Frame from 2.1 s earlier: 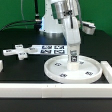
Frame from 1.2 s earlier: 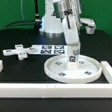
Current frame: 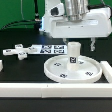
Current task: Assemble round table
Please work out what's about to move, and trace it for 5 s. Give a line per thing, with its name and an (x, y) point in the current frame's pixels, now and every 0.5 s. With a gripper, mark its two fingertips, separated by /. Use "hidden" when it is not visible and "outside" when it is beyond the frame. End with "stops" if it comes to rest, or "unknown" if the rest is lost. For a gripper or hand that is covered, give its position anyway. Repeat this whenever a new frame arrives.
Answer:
white round tabletop: (73, 69) (74, 73) (75, 75) (75, 75) (75, 75) (75, 75) (75, 74) (75, 73) (75, 74) (75, 74) (75, 75)
white cylindrical table leg: (74, 57) (75, 59) (76, 61) (75, 61) (75, 61) stops
gripper: (72, 50)/(90, 50) (71, 51)/(90, 49) (70, 53)/(88, 49) (71, 57)/(84, 51) (76, 56)/(83, 50) (76, 56)/(78, 52) (75, 56)/(78, 52) (72, 55)/(81, 52) (70, 55)/(82, 53) (68, 54)/(81, 54) (68, 54)/(80, 54)

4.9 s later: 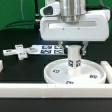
gripper: (68, 54)/(81, 54) (70, 53)/(80, 55) (72, 53)/(78, 56) (71, 52)/(83, 56) (68, 54)/(86, 55) (67, 55)/(88, 54) (68, 56)/(83, 55) (68, 56)/(82, 56) (69, 55)/(80, 56) (69, 54)/(83, 56) (67, 47)/(87, 47)

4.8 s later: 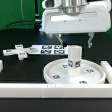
gripper: (68, 49)/(88, 49) (67, 48)/(87, 48) (49, 41)/(69, 40) (47, 41)/(67, 40) (27, 42)/(46, 41) (21, 42)/(39, 42) (16, 43)/(32, 44) (12, 43)/(27, 45) (12, 44)/(26, 46) (10, 45)/(24, 47) (11, 46)/(25, 48)

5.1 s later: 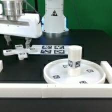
white cross-shaped table base: (21, 51) (21, 51) (21, 51) (21, 51) (21, 51) (20, 51) (26, 48) (41, 42) (57, 36) (71, 32) (80, 34)
gripper: (11, 46)/(25, 48) (13, 47)/(26, 49) (13, 48)/(27, 50) (14, 49)/(27, 51) (14, 50)/(27, 53) (15, 51)/(24, 53) (21, 48)/(30, 49) (43, 36)/(53, 36) (51, 34)/(62, 34) (63, 31)/(75, 30) (72, 33)/(87, 33)

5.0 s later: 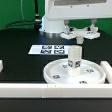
white cross-shaped table base: (80, 34) (82, 34) (80, 36) (76, 39) (76, 43) stops
gripper: (72, 33)/(87, 33) (73, 34)/(88, 34) (71, 37)/(86, 36) (68, 39)/(83, 39) (68, 43)/(83, 42) (68, 43)/(83, 43) (68, 43)/(83, 43) (69, 43)/(82, 44) (71, 42)/(80, 44) (74, 42)/(77, 45) (76, 42)/(75, 46)

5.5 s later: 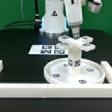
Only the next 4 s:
gripper: (75, 35)/(76, 40) (73, 36)/(80, 40) (70, 35)/(87, 37) (67, 36)/(89, 35) (67, 37)/(88, 33) (69, 40)/(81, 34) (70, 40)/(76, 34) (77, 42)/(77, 36) (76, 45)/(76, 38)

